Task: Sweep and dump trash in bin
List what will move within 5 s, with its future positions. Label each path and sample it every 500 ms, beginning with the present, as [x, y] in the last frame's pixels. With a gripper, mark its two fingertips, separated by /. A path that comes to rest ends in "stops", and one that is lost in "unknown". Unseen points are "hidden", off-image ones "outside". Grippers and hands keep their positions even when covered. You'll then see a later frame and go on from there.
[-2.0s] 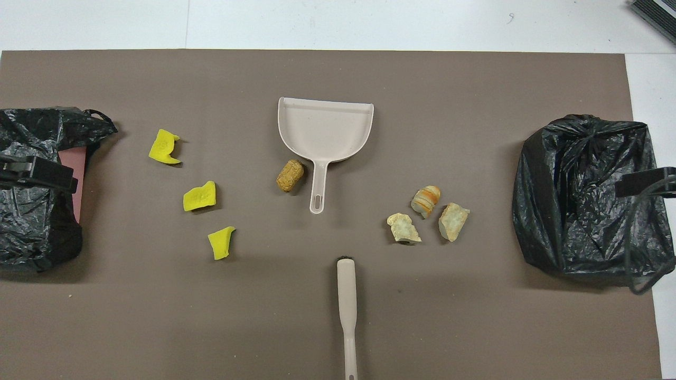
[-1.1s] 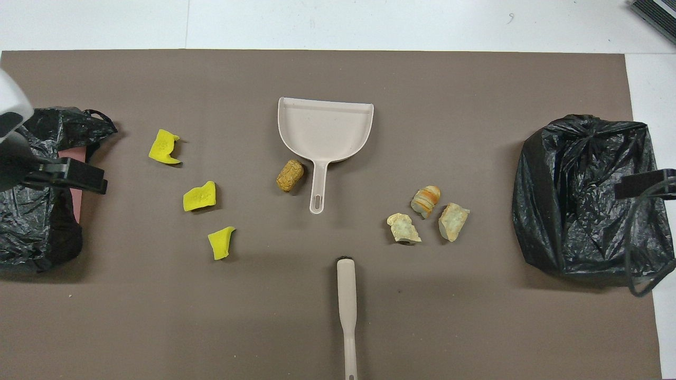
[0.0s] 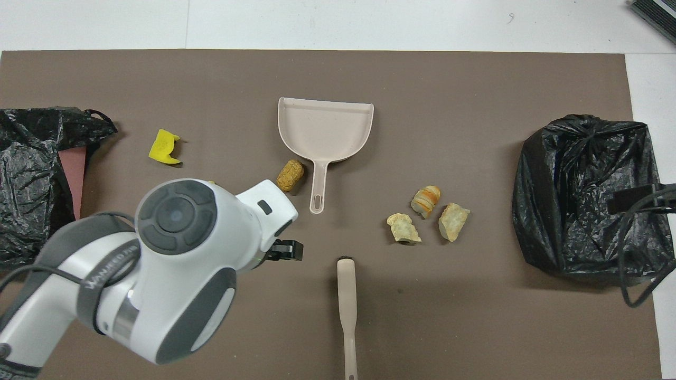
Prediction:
beige hand brush: [348, 320] [348, 320] [348, 320] [348, 320] [339, 318] [316, 312] [256, 263] [189, 209] [132, 179] [132, 173] [161, 189]
yellow sponge piece: [165, 147] [165, 147] [165, 147] [165, 147] [165, 147] [165, 147] [165, 147] [165, 147] [165, 147] [168, 151] [184, 164]
robot's left gripper: [288, 252]/[241, 249] [341, 302]/[299, 300] [366, 337]/[325, 335] [363, 342]/[340, 342] [358, 341]/[347, 342] [329, 331]/[318, 332] [268, 278]/[257, 280] [196, 225]/[185, 227] [134, 197]/[123, 197] [131, 183]/[120, 183] [161, 208]/[151, 207]
robot's right gripper: [675, 206]/[613, 207] [653, 211]/[596, 216] [649, 214]/[594, 220] [654, 215]/[599, 222] [654, 216]/[599, 223] [649, 214]/[594, 220] [540, 201]/[486, 200] [423, 190]/[378, 184] [346, 182]/[307, 174] [338, 182]/[302, 178] [328, 183]/[315, 183]

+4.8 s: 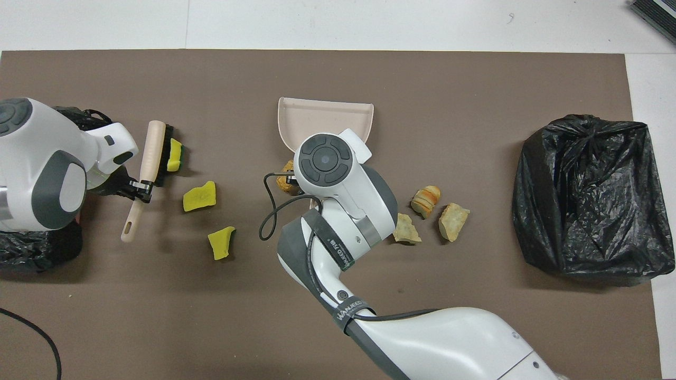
beige dustpan: [325, 137] [334, 131] [345, 139] [351, 182] [335, 199] stops
beige hand brush: [147, 179] [178, 201] [210, 216] [243, 216] [283, 228] [301, 238] [230, 248] [192, 261] [226, 270] [276, 265] [304, 269]
yellow sponge piece: [171, 155] [201, 174] [231, 187] [263, 186] [300, 196] [327, 205] [324, 205] [321, 206] [320, 206] [321, 203] [327, 193]
yellow sponge piece: [200, 196] [217, 206] [238, 212] [277, 211] [332, 219] [347, 222] [346, 221] [345, 221] [344, 221] [345, 216] [350, 204]
yellow sponge piece: [221, 242] [221, 242] [221, 242] [221, 242] hidden hidden hidden [221, 242] [239, 237] [289, 227] [328, 222]
brown nugget: [289, 175] [289, 175] [289, 175] [294, 177] [314, 181] [335, 182] [333, 181] [331, 180] [331, 180] [331, 180] [335, 174]
robot's left gripper: [145, 196]/[135, 195] [179, 224]/[170, 222] [209, 233]/[199, 232] [249, 230]/[239, 230] [296, 246]/[286, 247] [309, 249]/[299, 251] [222, 245]/[211, 248] [193, 280]/[182, 285] [239, 282]/[229, 286] [296, 273]/[286, 277] [322, 285]/[311, 286]
robot's right gripper: [332, 182]/[310, 181] [340, 175]/[327, 178] [409, 170]/[401, 182] [404, 184]/[403, 197] [395, 193]/[394, 206] stops

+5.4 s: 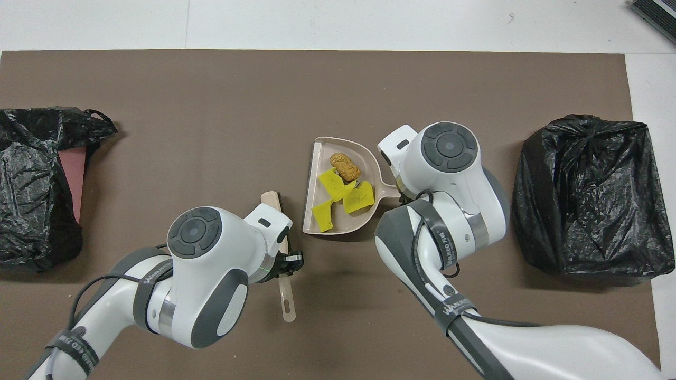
beige dustpan: [349, 187] [398, 159] [533, 158] [644, 197] [665, 212] [669, 207] [672, 204] [671, 212] [651, 218] [558, 187] [454, 150]
beige hand brush: [279, 255] [282, 265] [316, 300] [319, 301] stops
yellow sponge piece: [336, 185] [386, 157] [513, 156] [624, 197] [638, 213] [629, 218] [621, 222] [621, 224] [622, 223] hidden hidden
yellow sponge piece: [358, 197] [410, 172] [539, 176] [657, 213] [673, 221] [664, 212] [650, 205] [630, 206] hidden [634, 216] hidden
yellow sponge piece: [322, 215] [369, 189] [493, 193] [607, 234] [645, 248] [637, 251] [628, 253] [626, 253] [626, 254] [626, 254] hidden
brown nugget: [344, 166] [397, 138] [528, 136] [637, 174] [633, 187] [615, 195] [600, 202] [600, 202] [600, 202] hidden hidden
robot's left gripper: [291, 268]/[281, 271] [294, 277]/[283, 280] [326, 313]/[315, 315] [330, 313]/[317, 316] [328, 275]/[289, 286] [272, 201]/[231, 212] [191, 177]/[145, 183] [118, 172]/[67, 175] [96, 175]/[41, 176] [100, 180]/[45, 179] [90, 180]/[33, 179]
robot's right gripper: [406, 185]/[404, 198] [469, 163]/[466, 177] [616, 172]/[612, 187] outside outside outside outside outside outside [646, 231]/[631, 246] [491, 206]/[474, 213]

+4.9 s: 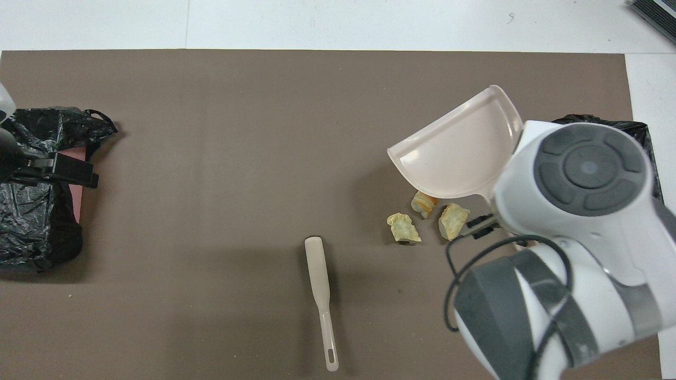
beige dustpan: [468, 153] [380, 135] [322, 126] [314, 131] stops
beige hand brush: [322, 302] [322, 302] [322, 302] [322, 302] [322, 302] [322, 302] [322, 302] [322, 302] [322, 301] [345, 290] [406, 260]
robot's left gripper: [91, 180]/[34, 179] [92, 179]/[34, 177] [103, 180]/[45, 177] [95, 186]/[36, 181] [93, 187]/[33, 182] [90, 191]/[31, 187] [159, 189]/[104, 183] [241, 186]/[194, 180] [303, 179]/[261, 178] [324, 174]/[284, 176] [325, 177]/[303, 178]
robot's right gripper: [514, 209]/[497, 217] [394, 192]/[379, 194] [325, 175]/[312, 176] [324, 173]/[309, 175] [340, 180]/[297, 183] [360, 267]/[314, 275] [355, 308]/[314, 318] [349, 318]/[310, 329] [341, 323]/[322, 329] [347, 314]/[336, 316] [412, 286]/[400, 287]

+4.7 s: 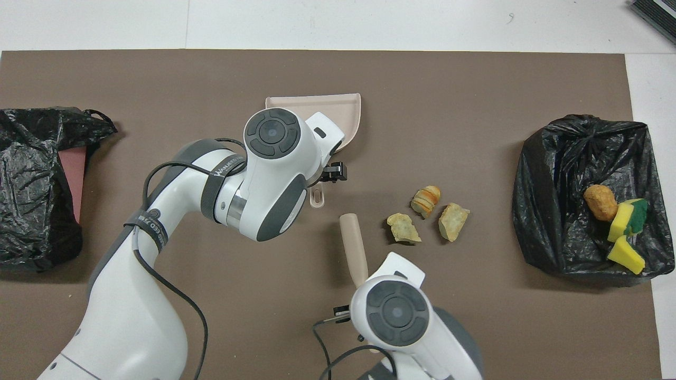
beige dustpan: [314, 133] [313, 133] [312, 133] [310, 130] [300, 136] [281, 172] [274, 222] [286, 236] [299, 239] [305, 236] [305, 225]
beige hand brush: [361, 283] [437, 244] [492, 242] [471, 249] [469, 248] [492, 239] [481, 242] [439, 240] [392, 251] [360, 256] [386, 255]
striped mini croissant: [426, 201] [426, 201] [426, 201] [422, 200] [417, 199] [414, 199] [414, 199] [399, 201] [358, 207] [326, 208] [317, 198]
small pale pastry piece: [402, 228] [402, 228] [402, 228] [402, 228] [401, 228] [399, 229] [399, 229] [387, 235] [353, 252] [320, 263] [307, 254]
square pale pastry piece: [453, 221] [453, 221] [453, 221] [437, 223] [426, 225] [425, 225] [425, 225] [412, 230] [372, 244] [335, 248] [321, 236]
robot's left gripper: [332, 176]/[294, 178] [319, 176]/[306, 177] [319, 174]/[299, 174] [316, 180]/[303, 180] [281, 176]/[268, 173] [245, 223]/[233, 215] [222, 267]/[214, 255] [225, 268]/[220, 255] [239, 267]/[235, 254] [249, 259]/[245, 246] [249, 252]/[246, 239]
robot's right gripper: [373, 305]/[361, 307] [445, 270]/[433, 270] [502, 267]/[490, 268] [487, 277]/[475, 279] [467, 276]/[455, 278] [515, 266]/[503, 268] [492, 265]/[480, 268] [455, 256]/[444, 258] [400, 275]/[390, 277] [358, 283]/[348, 284] [408, 273]/[397, 274]

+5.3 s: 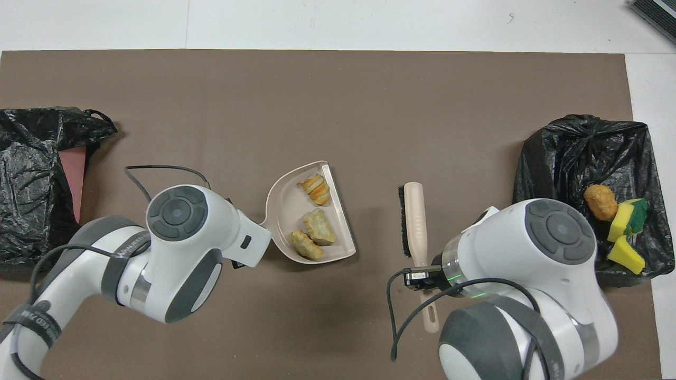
beige dustpan: [303, 215] [264, 188] [200, 174] [117, 182] [40, 195] hidden hidden hidden hidden hidden [32, 164]
beige hand brush: [419, 255] [392, 287] [361, 303] [351, 306] stops
striped mini croissant: [315, 189] [279, 160] [222, 145] [147, 153] [70, 168] [34, 172] [33, 170] [43, 169] [44, 169] [44, 169] hidden
small pale pastry piece: [305, 245] [265, 221] [201, 210] [117, 217] [35, 234] [1, 238] [2, 230] [10, 232] stops
square pale pastry piece: [319, 227] [281, 203] [220, 191] [139, 198] [56, 212] [23, 215] [33, 210] stops
robot's left gripper: [244, 241]/[240, 229] [196, 214]/[193, 200] [121, 198]/[119, 183] [36, 200]/[36, 184] outside outside outside outside outside outside outside
robot's right gripper: [429, 283]/[417, 284] [410, 318]/[397, 318] [361, 329]/[349, 330] [360, 331]/[349, 332] [358, 327]/[335, 328] [392, 275]/[349, 273] [480, 211]/[432, 207] [582, 177]/[528, 176] [644, 192]/[582, 189] [660, 192]/[597, 188] [659, 193]/[597, 194]

